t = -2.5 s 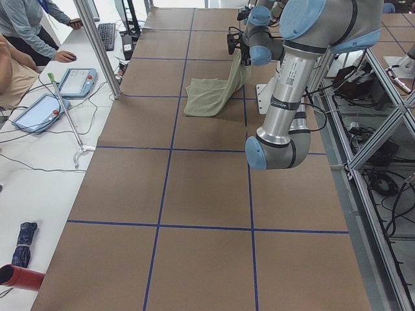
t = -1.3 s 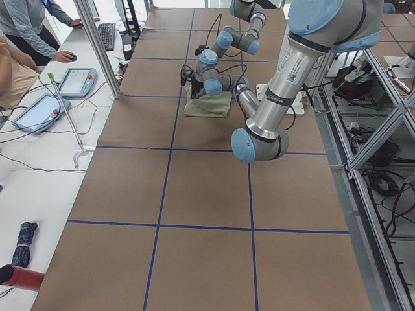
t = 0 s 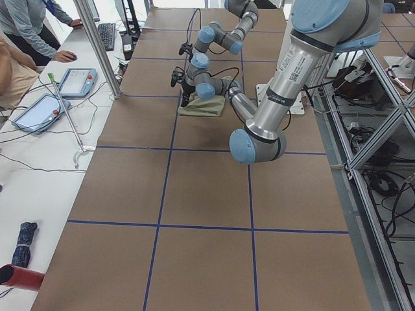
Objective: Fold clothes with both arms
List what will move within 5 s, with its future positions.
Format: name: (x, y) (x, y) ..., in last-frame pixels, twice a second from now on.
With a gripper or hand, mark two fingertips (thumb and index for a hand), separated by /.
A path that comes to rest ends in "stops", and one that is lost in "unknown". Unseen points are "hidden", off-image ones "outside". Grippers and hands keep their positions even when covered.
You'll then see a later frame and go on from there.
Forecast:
hand of person in beige shirt: outside outside outside outside (2, 76)/(5, 84) (3, 75)/(6, 83) (3, 75)/(6, 83) (3, 75)/(6, 83) (3, 75)/(6, 83) (3, 75)/(6, 83) (10, 73)/(14, 80)
robot's right gripper: (186, 80)/(190, 73) (199, 85)/(202, 77) (197, 89)/(199, 80) (176, 81)/(179, 71) (170, 78)/(173, 68) (183, 88)/(186, 79) (185, 87)/(188, 80) (187, 83)/(189, 78) (189, 83)/(190, 81) (186, 79)/(186, 79) (180, 78)/(180, 78)

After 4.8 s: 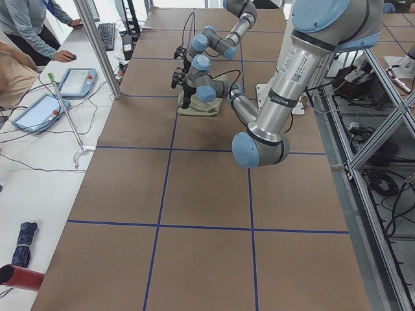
hand of person in beige shirt: (3, 75)/(6, 83) (18, 70)/(22, 77) (34, 65)/(37, 70) (42, 62)/(45, 67) stops
robot's left gripper: (183, 108)/(185, 95) (184, 107)/(186, 95) (190, 109)/(190, 96) (191, 107)/(190, 97) (189, 104)/(189, 97) (189, 104)/(189, 100) (189, 103)/(189, 102) (186, 105)/(186, 105) (186, 109)/(186, 108) (183, 112)/(185, 102) (177, 127)/(184, 114)
robot's right gripper: (182, 77)/(182, 77) (178, 79)/(179, 76) (172, 69)/(175, 61) (172, 62)/(175, 53) (173, 62)/(175, 53) (173, 62)/(175, 53) (173, 62)/(175, 54) (174, 63)/(176, 54) (174, 64)/(176, 55) (174, 63)/(176, 55) (170, 43)/(170, 35)

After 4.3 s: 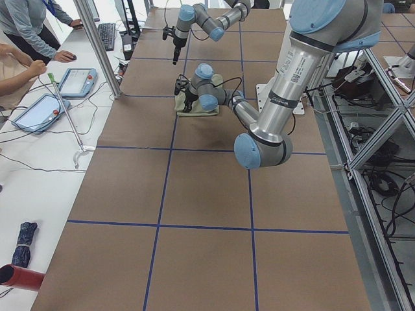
hand of person in grey jacket on the left: (70, 54)/(75, 57) (70, 54)/(75, 57) (70, 54)/(75, 57) (70, 54)/(74, 57) (70, 54)/(74, 57) (69, 54)/(74, 57) (69, 54)/(74, 57) (66, 52)/(69, 55) (61, 48)/(61, 53) (55, 44)/(52, 50) (53, 41)/(48, 49)
robot's left gripper: (184, 111)/(185, 104) (180, 120)/(186, 107) (165, 154)/(177, 141) (169, 211)/(181, 191) (187, 230)/(194, 206) (187, 229)/(195, 205) stops
robot's right gripper: (175, 65)/(177, 56) (172, 53)/(172, 44) (172, 19)/(170, 12) (193, 10)/(191, 3) (202, 9)/(201, 4) (203, 6)/(203, 1) stops

